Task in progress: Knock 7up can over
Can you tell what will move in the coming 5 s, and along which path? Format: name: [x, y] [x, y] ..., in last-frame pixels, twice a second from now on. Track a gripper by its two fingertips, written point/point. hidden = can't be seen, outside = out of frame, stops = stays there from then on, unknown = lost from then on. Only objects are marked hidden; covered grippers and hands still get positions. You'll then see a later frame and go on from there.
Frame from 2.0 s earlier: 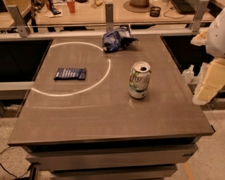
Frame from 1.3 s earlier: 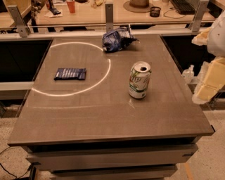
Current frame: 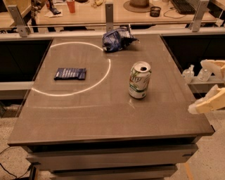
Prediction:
white and green 7up can: [140, 80] [140, 80] [140, 80] [140, 80] [140, 80] [140, 80] [140, 80] [140, 80] [140, 80] [137, 82] [138, 72]
robot gripper with yellow fingers: [190, 110]/[202, 63] [179, 112]/[193, 67] [174, 111]/[189, 68] [169, 108]/[187, 67] [162, 103]/[181, 66] [152, 101]/[169, 64] [142, 97]/[159, 64] [133, 96]/[150, 63] [125, 95]/[141, 64] [124, 88]/[136, 68] [126, 76]/[135, 58]

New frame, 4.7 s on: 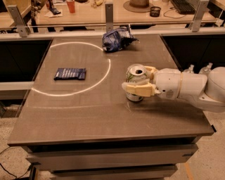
white and green 7up can: [136, 83] [138, 66] [141, 46] [142, 34] [144, 39] [146, 53] [148, 67] [148, 73] [147, 77] [146, 81] [144, 86]
robot gripper with yellow fingers: [124, 86]/[134, 70] [126, 70]/[136, 53] [128, 51]/[137, 32] [130, 46]/[131, 25] [135, 54]/[130, 33] [142, 68]/[131, 49] [149, 83]/[132, 65] [150, 87]/[133, 72] [150, 90]/[132, 76] [150, 94]/[131, 81] [149, 98]/[130, 86]

